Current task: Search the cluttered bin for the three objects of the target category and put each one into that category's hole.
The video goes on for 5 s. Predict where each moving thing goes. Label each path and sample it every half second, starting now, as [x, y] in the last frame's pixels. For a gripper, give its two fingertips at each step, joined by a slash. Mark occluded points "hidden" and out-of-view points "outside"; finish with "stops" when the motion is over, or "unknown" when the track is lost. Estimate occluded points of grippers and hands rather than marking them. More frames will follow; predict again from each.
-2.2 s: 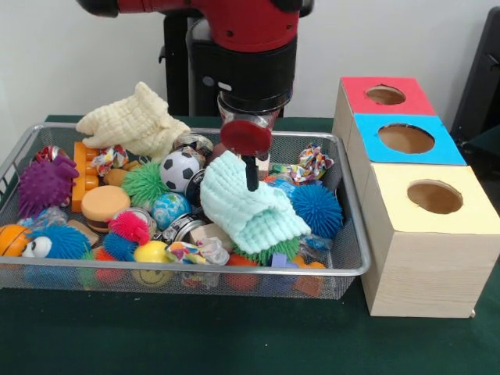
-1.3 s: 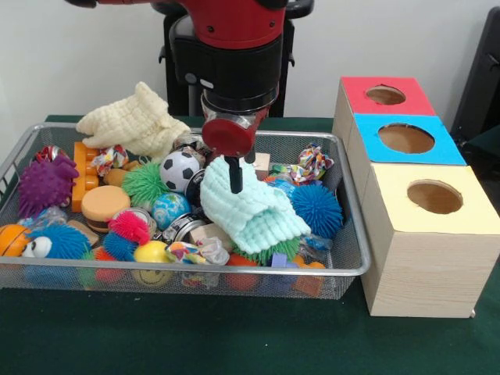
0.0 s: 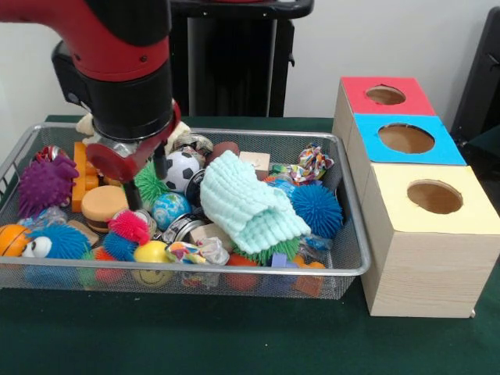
cream cloth: [136, 123] [136, 123] [136, 123] [136, 123] [136, 123] [136, 123] [136, 123] [137, 124] [138, 125] [140, 124] [148, 122]
gripper: [156, 182]/[138, 206] [115, 171]/[94, 193] [89, 143]/[67, 164] [89, 126]/[69, 146] [104, 127]/[87, 145] [106, 117]/[91, 134] [109, 120]/[95, 137] [118, 125]/[106, 142] [113, 133]/[113, 134] [114, 134]/[114, 134] [132, 129]/[132, 129]

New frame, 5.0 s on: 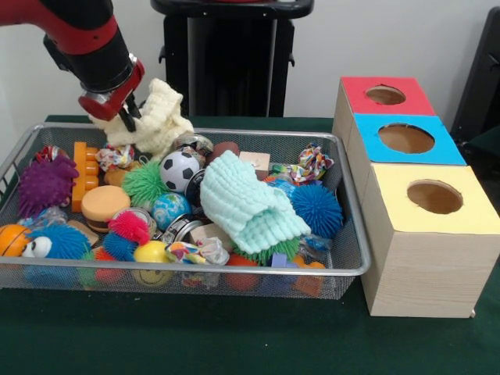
cream cloth: [148, 122] [156, 119] [162, 117] [167, 117] [170, 121] [176, 122] [180, 125] [183, 132] [185, 136] stops
gripper: [132, 129]/[132, 129] [145, 119]/[145, 119] [164, 112]/[164, 112] [181, 105]/[181, 105] [191, 104]/[191, 104] [194, 101]/[194, 101] [196, 107]/[196, 107] [195, 122]/[195, 122] [199, 128]/[199, 128] [208, 119]/[202, 138] [207, 120]/[201, 138]

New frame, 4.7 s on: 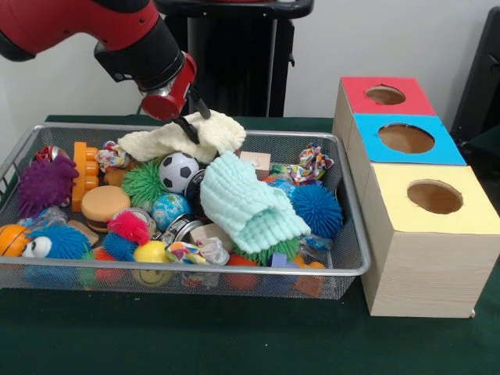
cream cloth: [187, 138] [188, 140] [197, 143] [199, 143] [198, 142] [198, 144] [198, 145] [198, 147] [197, 146] [193, 133] [152, 117]
mint green cloth: [248, 205] [248, 206] [249, 208] [250, 208] [250, 208] [245, 208] [243, 209] [240, 208] [237, 206] [230, 183] [207, 148]
small soccer ball: [179, 172] [179, 173] [179, 173] [178, 173] [178, 173] [176, 173] [176, 173] [172, 171] [169, 169] [166, 164] [170, 163]
gripper: [208, 119]/[202, 138] [206, 123]/[200, 141] [221, 134]/[215, 151] [265, 147]/[265, 165] [270, 158]/[270, 176] [232, 173]/[230, 190] [226, 180]/[223, 196] [226, 188]/[225, 192] [223, 189]/[223, 189] [218, 160]/[218, 160] [189, 106]/[189, 106]

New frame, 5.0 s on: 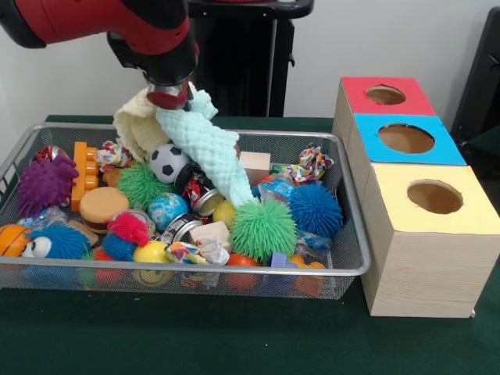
cream cloth: [152, 117] [147, 118] [148, 121] [150, 125] [144, 123] [133, 130] [130, 133] stops
mint green cloth: [207, 148] [204, 146] [205, 152] [207, 155] [208, 160] [207, 160] [206, 157] [202, 157] [196, 159] stops
small soccer ball: [170, 163] [170, 163] [170, 165] [171, 167] [171, 170] [171, 170] [170, 172] [167, 175] [159, 179] [160, 179] [165, 178]
gripper: [189, 106]/[189, 106] [183, 105]/[183, 105] [187, 116]/[187, 116] [191, 125]/[191, 125] [198, 116]/[194, 136] [195, 116]/[192, 137] [188, 119]/[185, 139] [181, 126]/[177, 146] [173, 132]/[169, 153] [178, 127]/[174, 148] [199, 113]/[195, 135]

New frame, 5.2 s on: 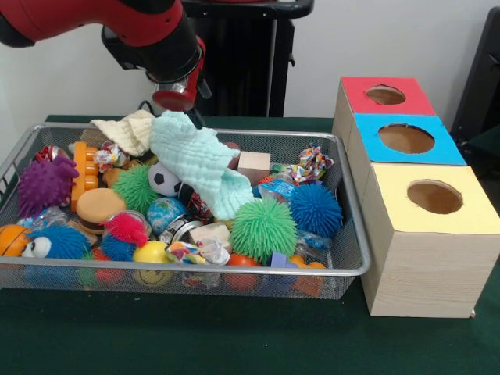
gripper: [208, 100]/[204, 122] [199, 80]/[194, 102] [184, 87]/[179, 108] [170, 108]/[165, 129] [155, 133]/[150, 154] [140, 154]/[134, 174] [134, 176]/[129, 197] [132, 183]/[129, 204] [123, 179]/[117, 199] [86, 165]/[76, 184] [86, 148]/[76, 167]

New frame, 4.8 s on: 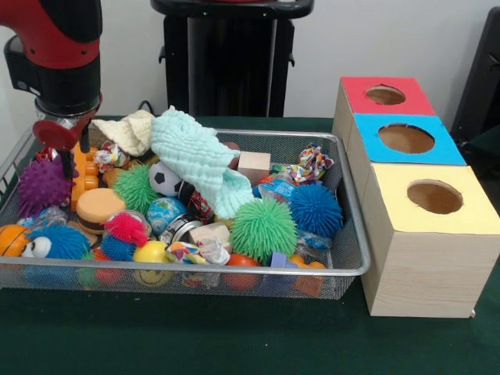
gripper: [83, 157]/[73, 176] [96, 146]/[86, 164] [136, 152]/[128, 170] [155, 156]/[149, 174] [155, 159]/[150, 178] [150, 161]/[146, 179] [143, 159]/[139, 177] [142, 163]/[137, 180] [138, 172]/[135, 189] [131, 173]/[130, 190] [121, 168]/[120, 186]

